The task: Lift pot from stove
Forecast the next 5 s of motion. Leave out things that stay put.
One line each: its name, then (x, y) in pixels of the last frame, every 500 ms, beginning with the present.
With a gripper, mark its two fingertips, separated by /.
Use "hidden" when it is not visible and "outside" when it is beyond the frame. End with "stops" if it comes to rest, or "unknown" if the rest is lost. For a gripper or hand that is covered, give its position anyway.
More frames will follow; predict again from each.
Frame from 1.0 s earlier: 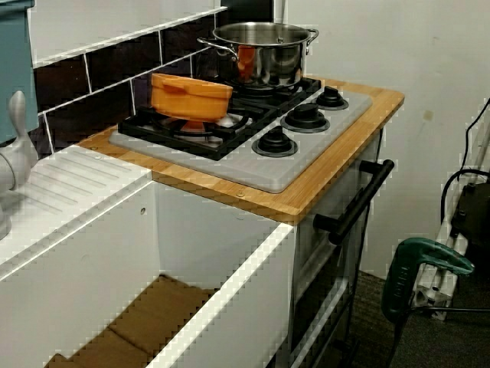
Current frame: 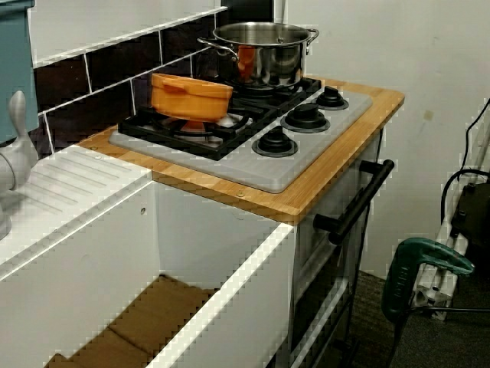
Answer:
orange pot: (191, 98) (191, 98) (191, 98) (191, 98) (191, 98) (191, 98) (191, 98) (183, 92) (175, 85) (172, 50) (171, 28)
black robot gripper: outside outside (179, 24)/(227, 33) (185, 45)/(232, 54) (191, 67)/(238, 76) (195, 86)/(241, 96) (191, 100)/(234, 113) (197, 91)/(227, 103) (204, 82)/(219, 94) (203, 45)/(219, 57) (202, 23)/(219, 35)

